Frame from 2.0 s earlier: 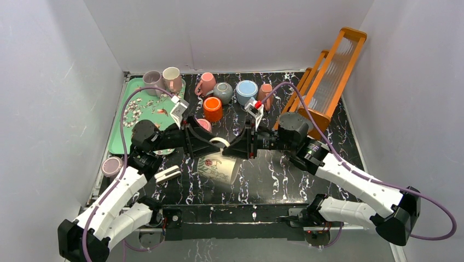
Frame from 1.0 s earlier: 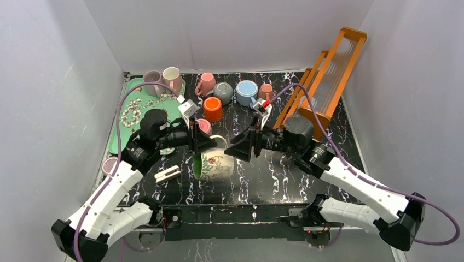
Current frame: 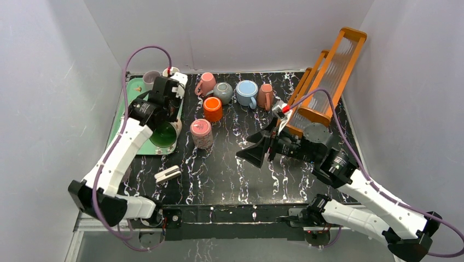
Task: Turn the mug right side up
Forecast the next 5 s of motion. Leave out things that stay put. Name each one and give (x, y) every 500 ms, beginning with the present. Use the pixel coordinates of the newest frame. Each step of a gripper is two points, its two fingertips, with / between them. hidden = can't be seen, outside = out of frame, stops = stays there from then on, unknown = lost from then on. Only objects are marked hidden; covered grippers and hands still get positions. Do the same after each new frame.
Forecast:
cream floral mug with green interior: (167, 132) (151, 121) (145, 114) (140, 104) (137, 97) (135, 91) (135, 87) (136, 86) (136, 86) (136, 88) (135, 92)
robot's left gripper: (168, 112)/(170, 113) (146, 102)/(148, 103) (140, 101)/(142, 101) (135, 90)/(137, 90) (130, 86)/(132, 86) (128, 75)/(130, 74) (130, 68)/(133, 68) (130, 66)/(138, 65) (127, 68)/(136, 67) (124, 71)/(127, 71) (123, 73)/(125, 73)
robot's right gripper: (237, 152)/(247, 138) (240, 153)/(250, 139) (241, 152)/(252, 138) (239, 151)/(251, 138) (237, 148)/(251, 136) (237, 145)/(252, 133) (237, 141)/(253, 130) stops

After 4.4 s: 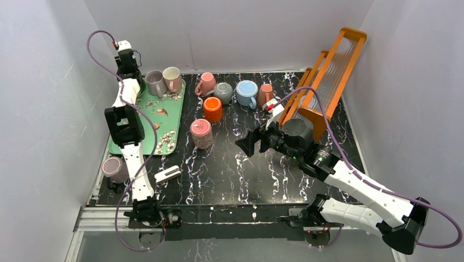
cream floral mug with green interior: (136, 87) (135, 91) (135, 96) (134, 104) (134, 110) (137, 103) (138, 101) (138, 100) (138, 100) (138, 99) (137, 90)
robot's left gripper: (124, 70)/(129, 70) (123, 72)/(125, 72) (125, 81)/(127, 81) (128, 95)/(130, 95) (130, 100)/(132, 100) (135, 89)/(137, 89) (134, 83)/(146, 81) (120, 83)/(133, 80) (135, 114)/(140, 112) (136, 108)/(140, 106) (138, 99)/(142, 98)
robot's right gripper: (236, 141)/(253, 130) (238, 141)/(254, 130) (238, 143)/(255, 133) (240, 145)/(255, 134) (241, 148)/(256, 137) (240, 146)/(255, 135) (238, 144)/(254, 134) (244, 144)/(259, 133) (247, 147)/(262, 136) (246, 148)/(260, 137) (243, 149)/(258, 139)

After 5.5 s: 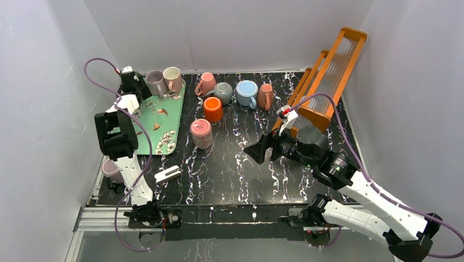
pink patterned mug: (202, 134) (202, 134) (202, 134) (202, 134) (202, 134) (205, 135) (214, 140) (219, 142) (219, 143) (224, 149) (232, 157)
robot's left gripper: (138, 97)/(147, 94) (130, 92)/(146, 85) (161, 125)/(180, 123) (168, 141)/(186, 142) (157, 139)/(177, 139) stops
robot's right gripper: (244, 148)/(260, 140) (245, 144)/(263, 140) (230, 143)/(248, 138) (214, 124)/(234, 121) (195, 120)/(212, 116) (205, 125)/(213, 123) (221, 134)/(225, 132) (222, 134)/(230, 132) (207, 126)/(221, 122) (214, 141)/(226, 134) (216, 144)/(229, 136)

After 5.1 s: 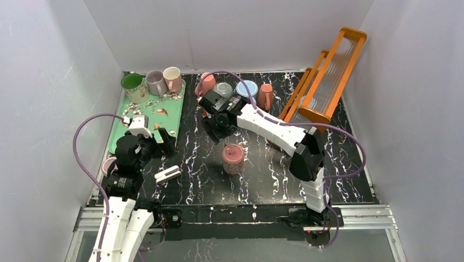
pink patterned mug: (233, 159) (233, 159) (232, 161) (232, 161) (232, 161) (233, 161) (231, 159) (225, 159) (220, 161) (215, 164) (213, 160)
robot's left gripper: (154, 139)/(175, 139) (154, 138)/(175, 138) (154, 138)/(174, 138) (154, 138)/(174, 138) (154, 138)/(174, 138) (154, 138)/(175, 138) (164, 136)/(182, 139) (187, 131)/(198, 138) (202, 133)/(206, 145) (214, 143)/(214, 151) (216, 145)/(216, 146)
robot's right gripper: (216, 143)/(229, 135) (222, 150)/(235, 143) (223, 152)/(226, 150) (221, 153)/(226, 149) (221, 153)/(226, 150) (223, 153)/(226, 151) (223, 150)/(226, 148) (222, 150)/(225, 147) (218, 151)/(220, 148) (215, 152)/(216, 149) (216, 154)/(220, 146)

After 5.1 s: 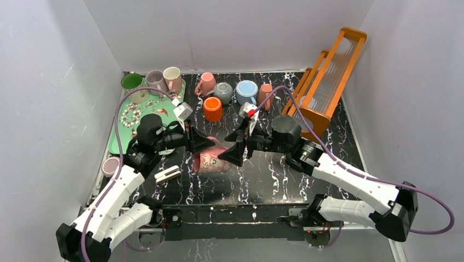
pink patterned mug: (212, 159) (182, 144) (167, 127) (157, 114) (160, 118) (165, 116) (165, 116) (165, 116) (165, 114) (162, 110) (152, 105)
robot's left gripper: (214, 141)/(215, 143) (189, 129)/(191, 130) (159, 110)/(161, 111) (162, 101)/(163, 103) (167, 105)/(171, 110) (171, 102)/(178, 109) (166, 96)/(177, 99) (165, 116)/(176, 114) (166, 118)/(175, 115) (155, 118)/(163, 114) (146, 116)/(154, 110)
robot's right gripper: (218, 156)/(224, 139) (226, 159)/(233, 141) (230, 164)/(238, 146) (233, 164)/(240, 146) (231, 164)/(239, 147) (233, 163)/(242, 146) (236, 163)/(244, 146) (237, 164)/(246, 146) (239, 164)/(247, 146) (241, 163)/(251, 146) (242, 163)/(252, 145)

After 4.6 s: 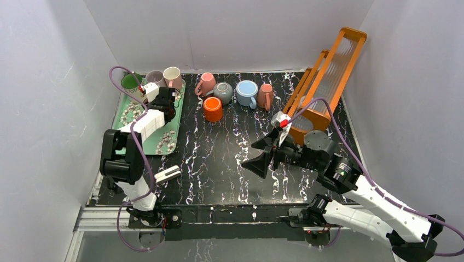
pink patterned mug: (161, 109) (150, 104) (142, 101) (136, 98) (134, 97) stops
robot's left gripper: (154, 118)/(163, 113) (144, 115)/(152, 109) (136, 112)/(143, 107) (136, 109)/(143, 105) (136, 105)/(144, 101) (134, 104)/(142, 100) (138, 103)/(154, 94) (173, 120)/(190, 118) (177, 135)/(194, 139) (174, 136)/(192, 140) (172, 136)/(191, 140)
robot's right gripper: (241, 163)/(251, 145) (242, 163)/(252, 145) (242, 162)/(252, 145) (242, 161)/(253, 144) (242, 160)/(254, 143) (244, 161)/(256, 146) (237, 150)/(255, 141) (232, 129)/(252, 121) (246, 110)/(260, 104) (248, 101)/(259, 96) (249, 108)/(258, 104)

